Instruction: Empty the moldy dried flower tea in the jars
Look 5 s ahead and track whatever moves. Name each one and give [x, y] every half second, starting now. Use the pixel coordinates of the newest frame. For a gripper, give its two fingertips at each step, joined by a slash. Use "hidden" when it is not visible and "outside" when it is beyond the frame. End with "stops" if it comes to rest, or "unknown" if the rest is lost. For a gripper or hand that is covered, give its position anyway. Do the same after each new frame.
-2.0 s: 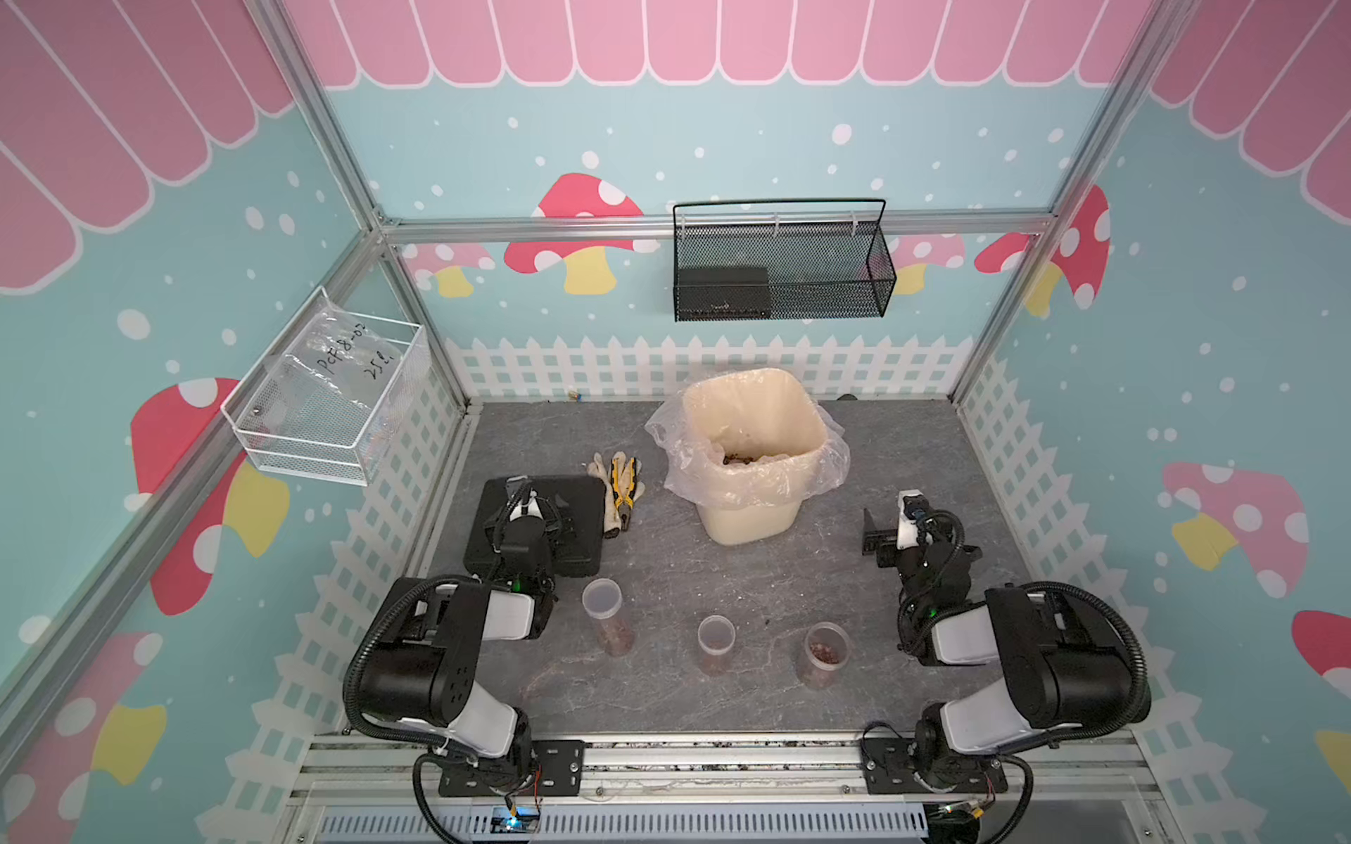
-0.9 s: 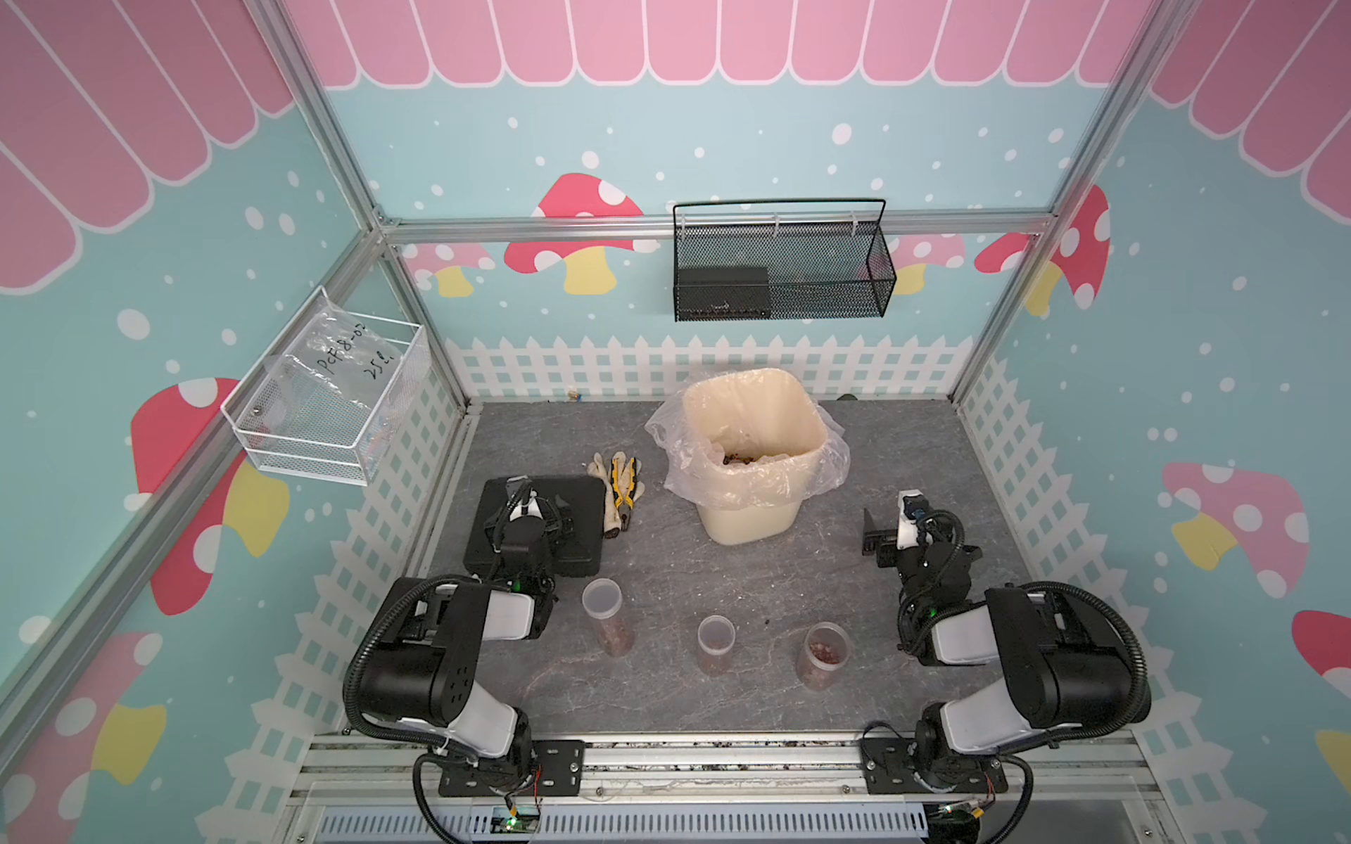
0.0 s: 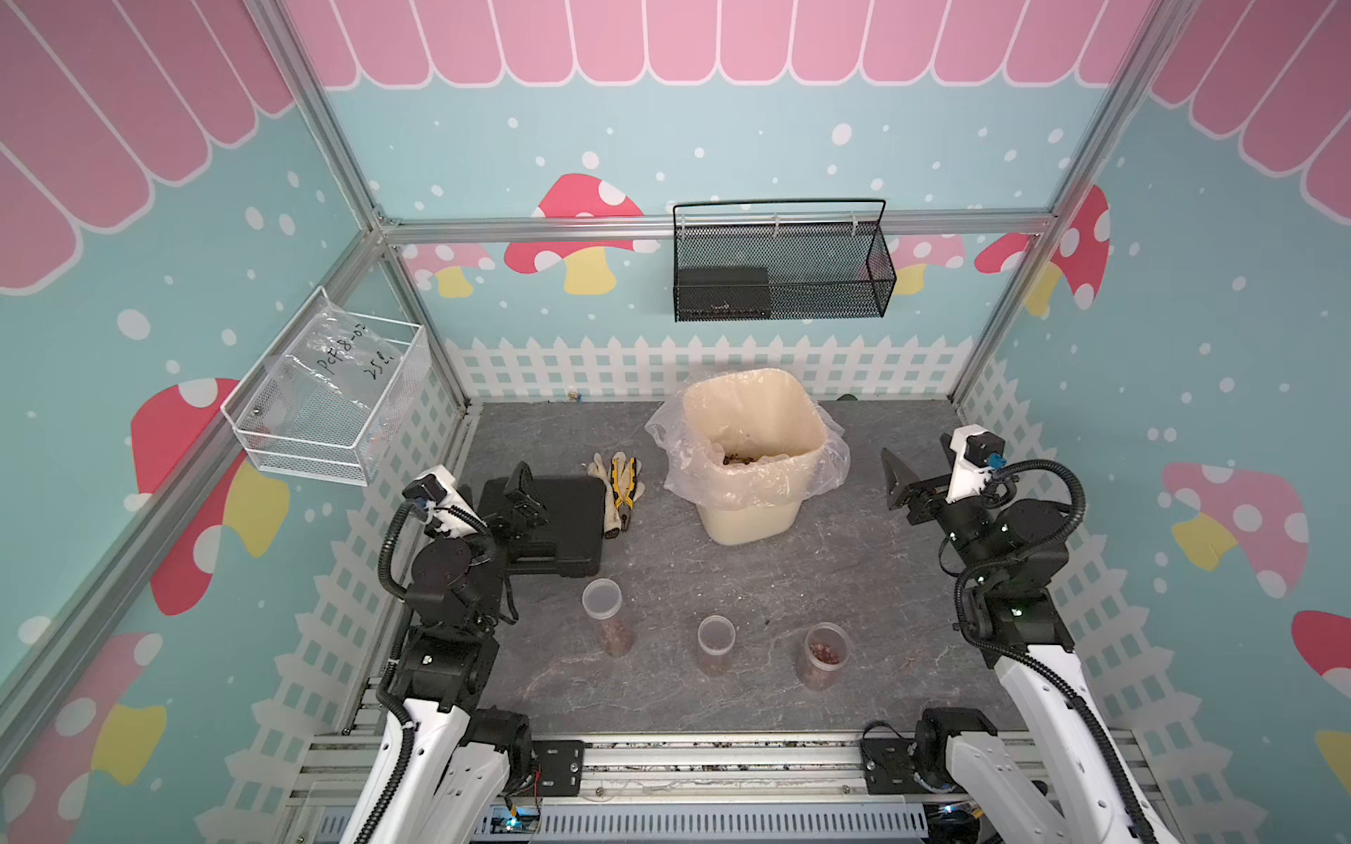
tall clear plastic jar: [610, 618] [610, 618] [610, 618] [610, 618] [609, 618] [624, 595] [660, 544] [684, 525] [689, 534] stops
clear round jar lid: [602, 597] [602, 597] [602, 597] [602, 597] [600, 597] [621, 572] [667, 518] [702, 496] [708, 503] stops
robot's left gripper: [470, 486]/[526, 465] [555, 496]/[602, 490] [541, 509]/[593, 503] [535, 514]/[588, 508] [533, 514]/[586, 507] [533, 513]/[586, 507] [557, 490]/[605, 498] [658, 515]/[702, 560] [675, 519]/[714, 566] [683, 525]/[710, 560] [686, 528]/[708, 557]
robot's right gripper: [883, 450]/[938, 437] [759, 491]/[791, 447] [641, 596]/[651, 529] [599, 619]/[603, 557] [593, 620]/[594, 580] [593, 618]/[594, 583] [640, 545]/[652, 510] [689, 504]/[707, 477] [690, 515]/[705, 487] stops

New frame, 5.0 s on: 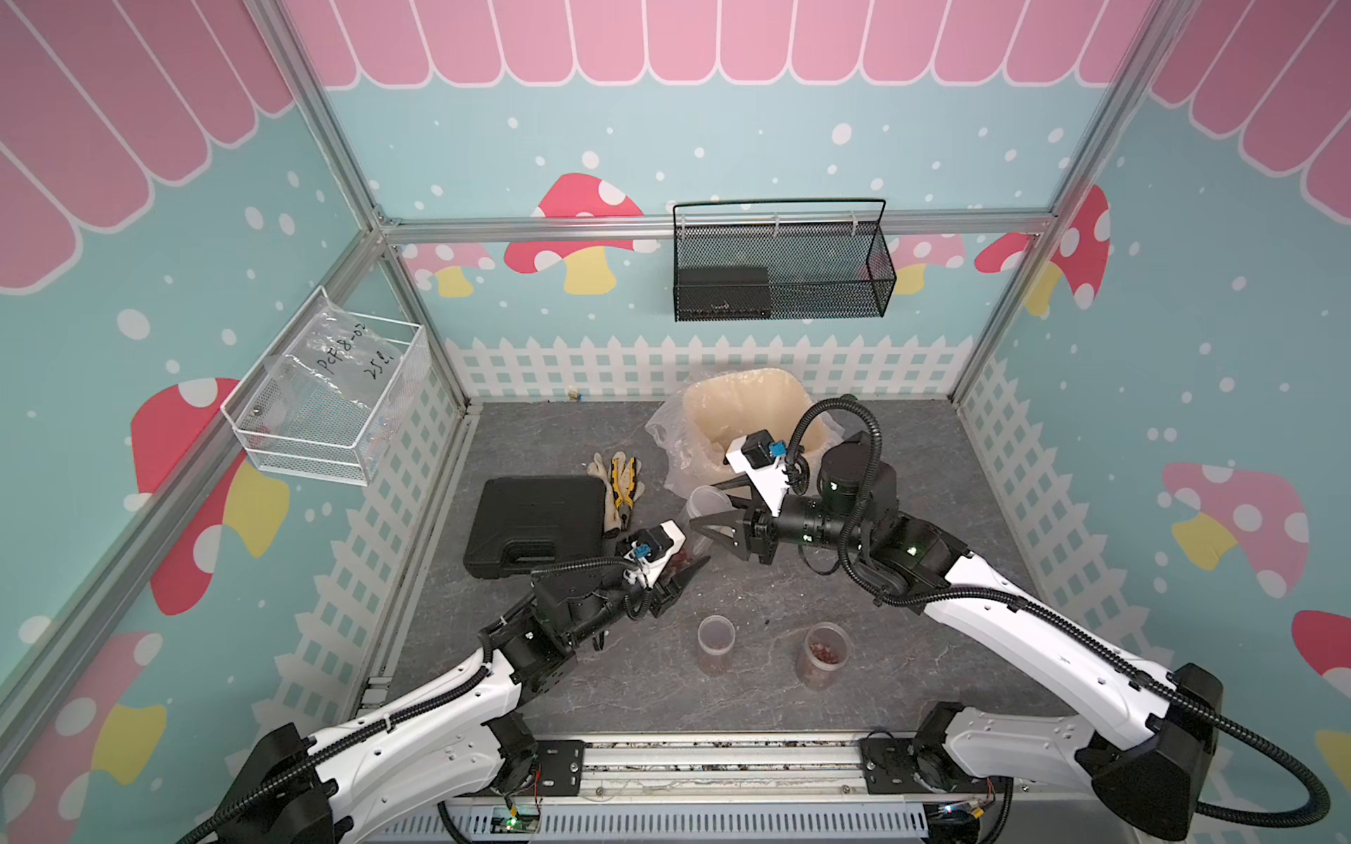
clear round jar lid: [707, 509] [713, 521] [717, 523] [718, 523] [723, 529] [727, 534] [728, 532] [722, 526] [720, 530] [729, 540] [735, 543]
robot's right gripper: [692, 521]/[707, 494] [714, 522]/[748, 471] [703, 539]/[733, 500] [705, 538]/[725, 511] [712, 553]/[722, 522] [725, 556]/[723, 522] [721, 538]/[745, 477] [710, 540]/[737, 501] [711, 552]/[728, 524] [724, 564]/[731, 530] [734, 571]/[729, 524]

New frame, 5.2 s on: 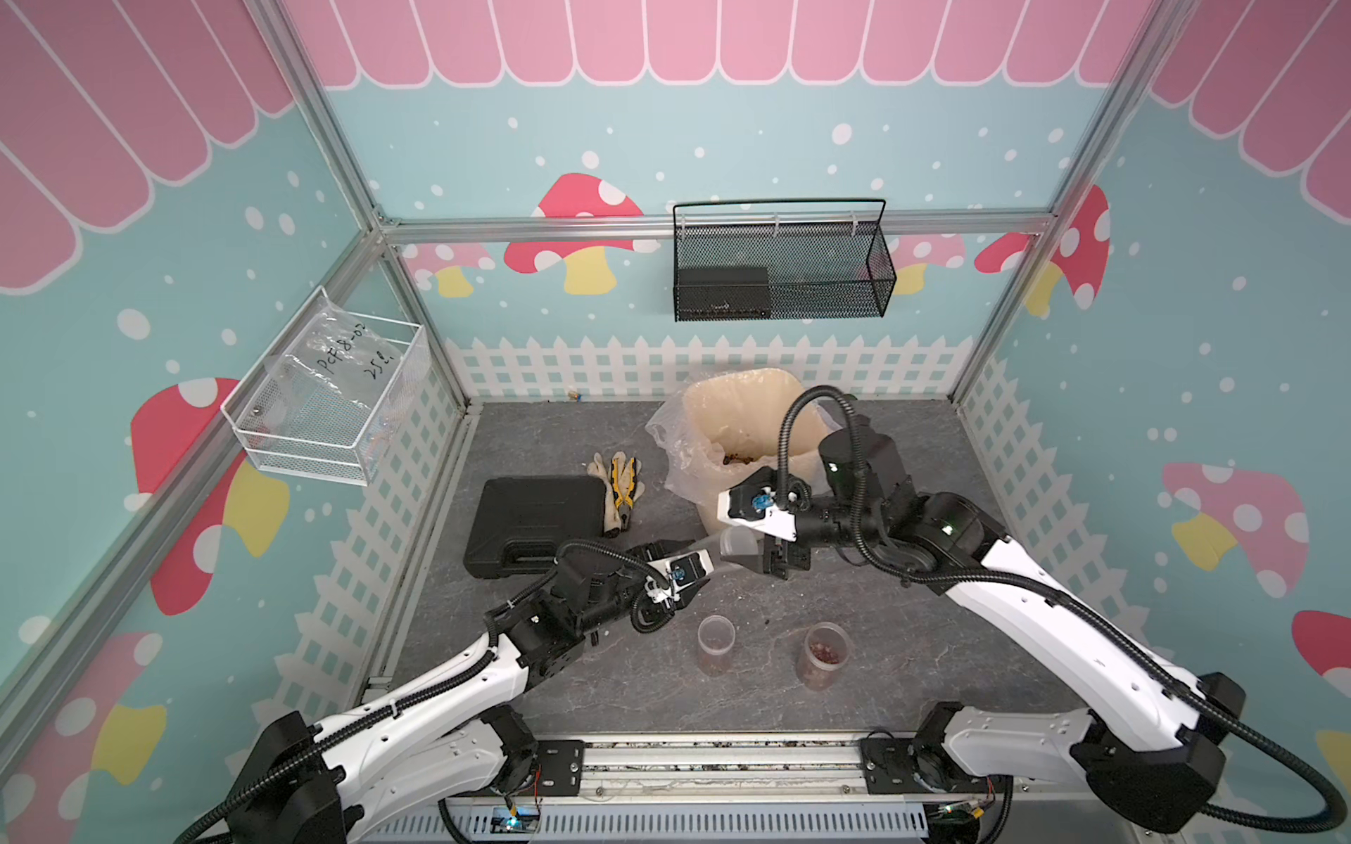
robot's right gripper: [723, 557]/[728, 495] [721, 542]/[747, 495] [713, 550]/[737, 517] [714, 555]/[727, 530] [733, 565]/[728, 527] [727, 555]/[729, 495] [722, 537]/[749, 492] [717, 551]/[743, 522] [719, 559]/[732, 529] [733, 569]/[728, 530] [736, 541]/[753, 488]

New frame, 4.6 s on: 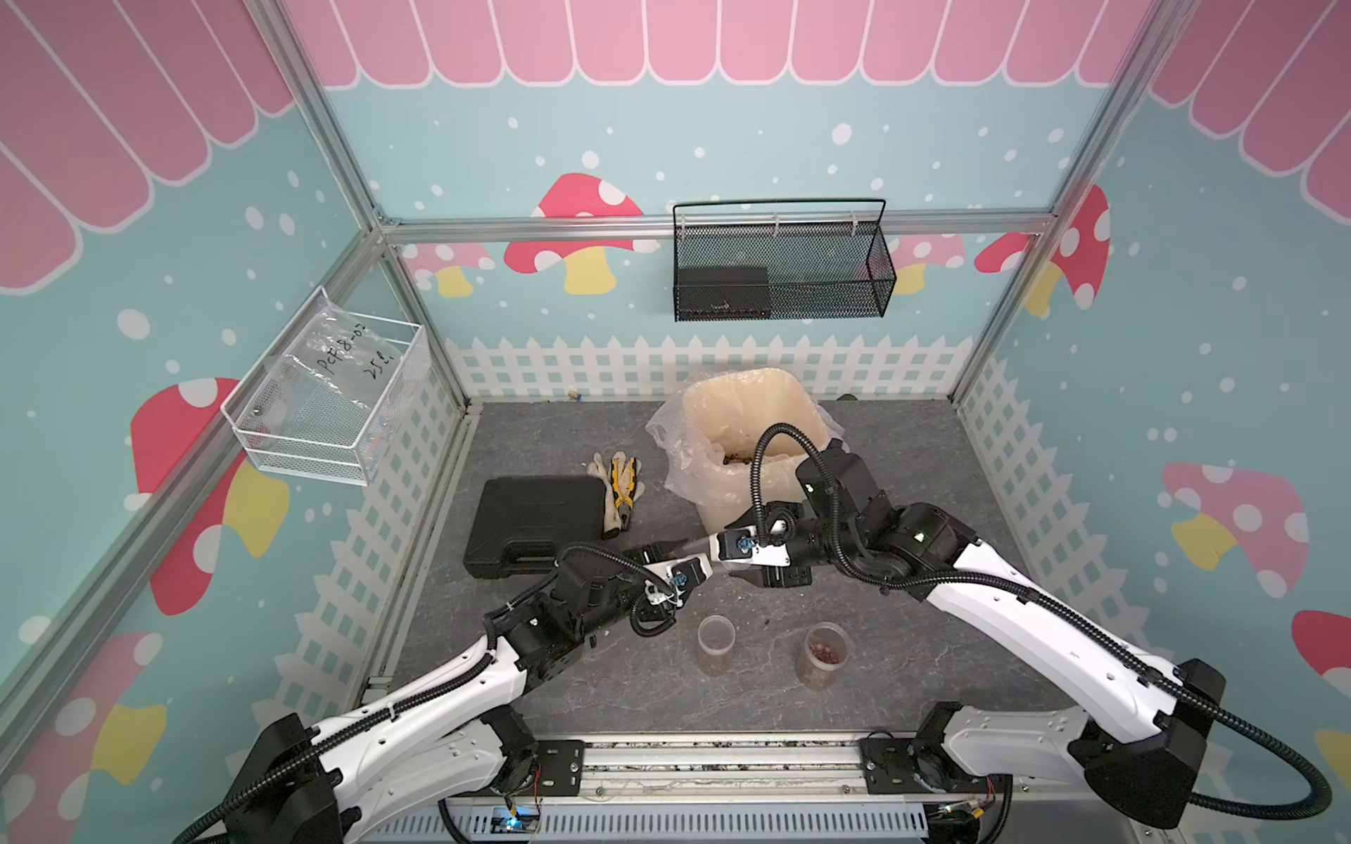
tall clear plastic jar: [695, 557] [688, 555] [685, 550] [686, 551] [687, 554] [682, 551] [677, 544] [641, 508] [613, 490] [586, 472] [576, 466]
clear round jar lid: [735, 549] [730, 544] [727, 538] [729, 538] [729, 542] [735, 539] [745, 535] [735, 546] [695, 568] [655, 590] [633, 624]
robot's left gripper: [688, 544]/[699, 576] [685, 537]/[698, 568] [684, 536]/[698, 567] [683, 537]/[697, 569] [682, 543]/[695, 574] [681, 540]/[695, 571] [681, 538]/[696, 569] [625, 496]/[652, 518] [574, 472]/[605, 484] stops
robot's right gripper: [731, 569]/[728, 528] [734, 538]/[755, 491] [722, 553]/[746, 523] [718, 557]/[734, 532] [729, 559]/[728, 519] [734, 555]/[731, 516] [741, 547]/[744, 507] [731, 560]/[735, 522] [688, 591]/[687, 556] [656, 602]/[654, 570] [639, 648]/[634, 616]

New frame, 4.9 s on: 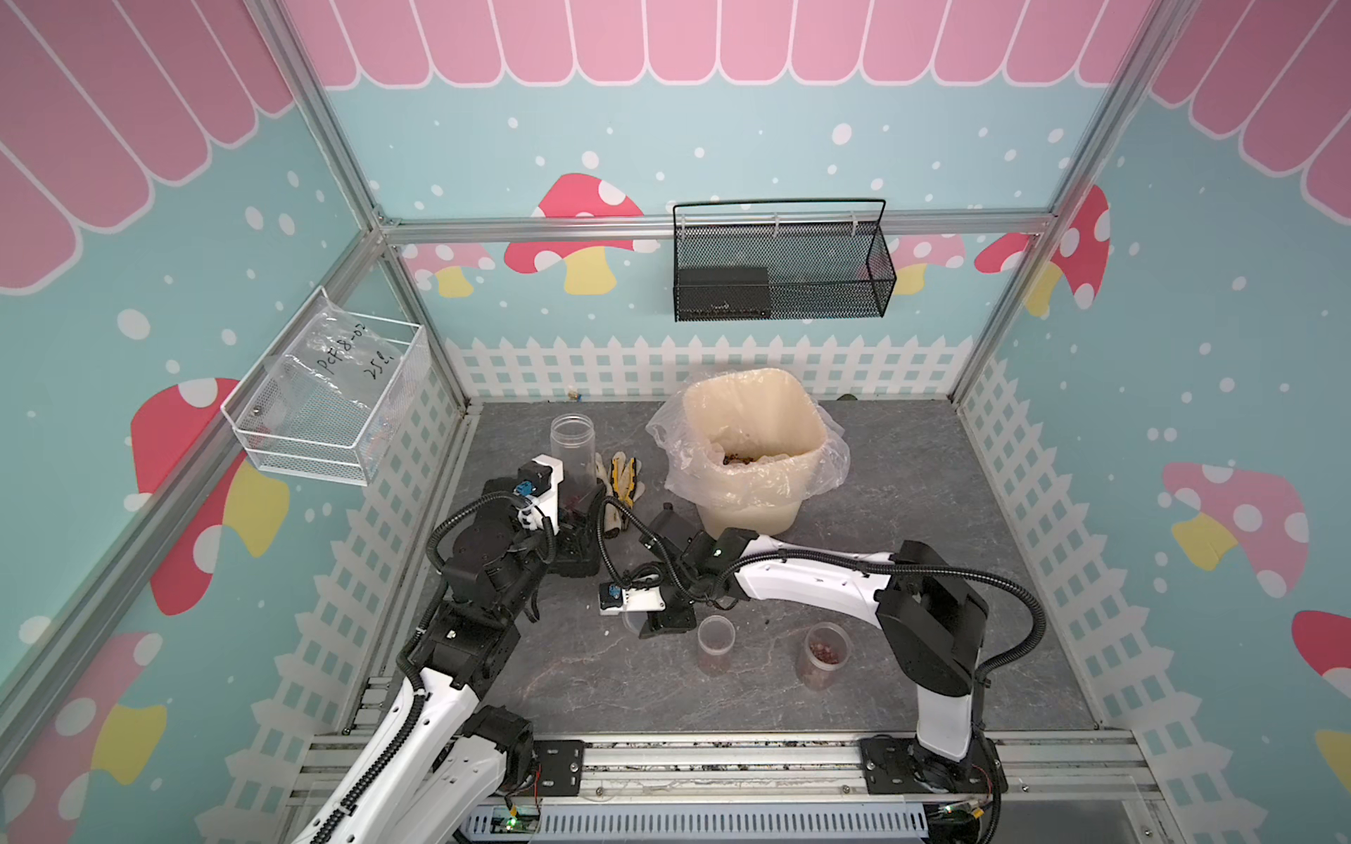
tall clear plastic jar: [576, 466] [574, 465] [572, 464] [569, 461] [567, 454] [586, 440] [645, 423] [678, 426] stops
clear round jar lid: [633, 618] [631, 649] [629, 670] stops
robot's left gripper: [570, 475]/[601, 486] [567, 473]/[598, 484] [567, 473]/[598, 484] [567, 473]/[598, 484] [559, 458]/[591, 469] [578, 450]/[609, 463] [630, 437]/[656, 458] [646, 421]/[665, 449] [648, 398]/[656, 429] [657, 385]/[657, 417] [662, 383]/[655, 413]
robot's right gripper: [642, 636]/[637, 604] [640, 683]/[631, 652] [635, 689]/[623, 648] [630, 679]/[616, 632] [636, 638]/[628, 586] [669, 591]/[681, 524] [708, 532]/[753, 473] [772, 468]/[835, 430] [773, 472]/[833, 441] [785, 468]/[846, 444] [791, 473]/[851, 452]

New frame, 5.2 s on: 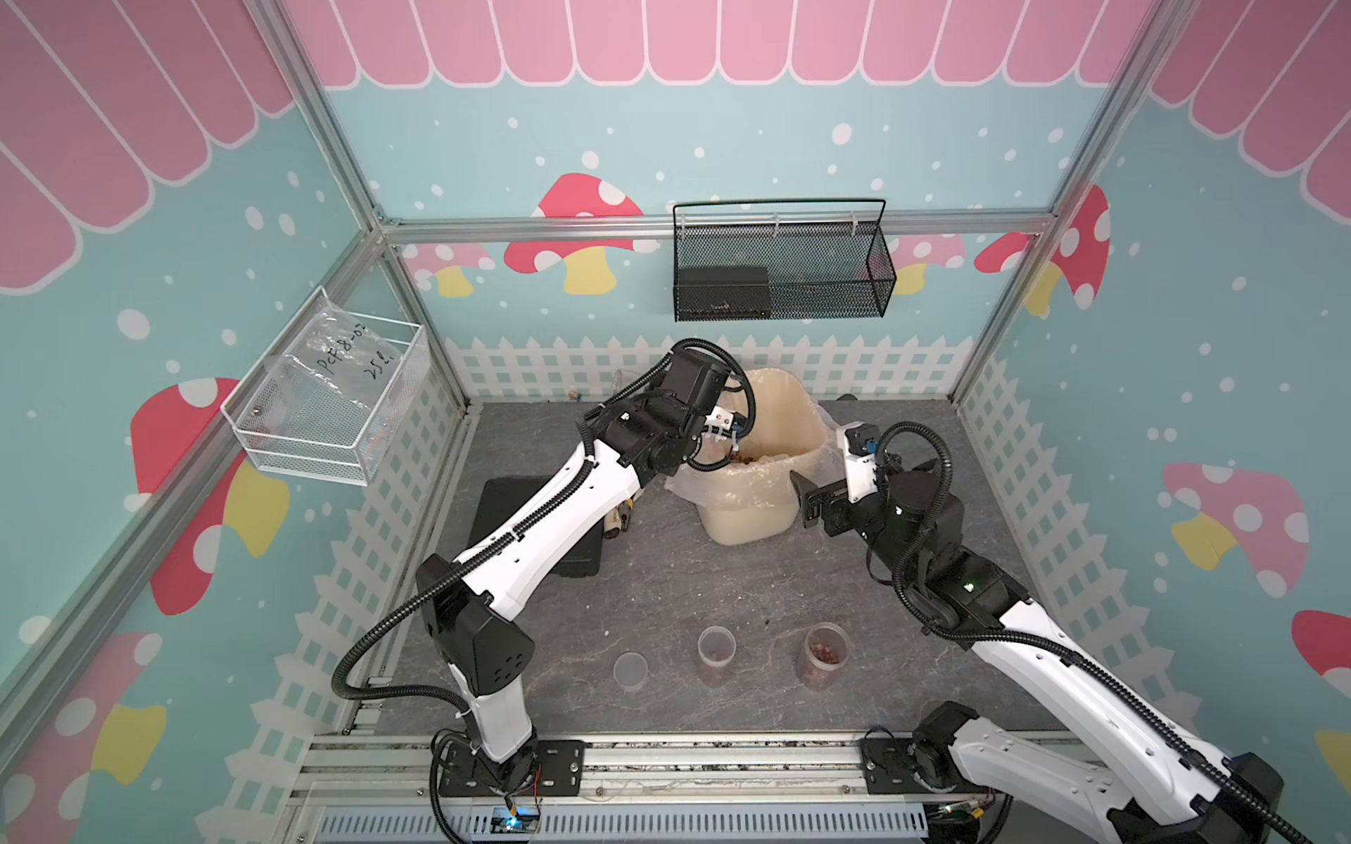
robot's left gripper: [664, 375]/[655, 406] [674, 376]/[662, 404] [677, 364]/[664, 392] [684, 374]/[672, 402] [678, 384]/[676, 415] [683, 393]/[683, 425] stops
robot's right gripper: [793, 473]/[852, 452] [794, 473]/[852, 453] [795, 473]/[851, 454] [793, 474]/[847, 455] [783, 435]/[818, 420] [770, 407]/[785, 403] [757, 405]/[763, 406] [752, 408]/[757, 410] stops

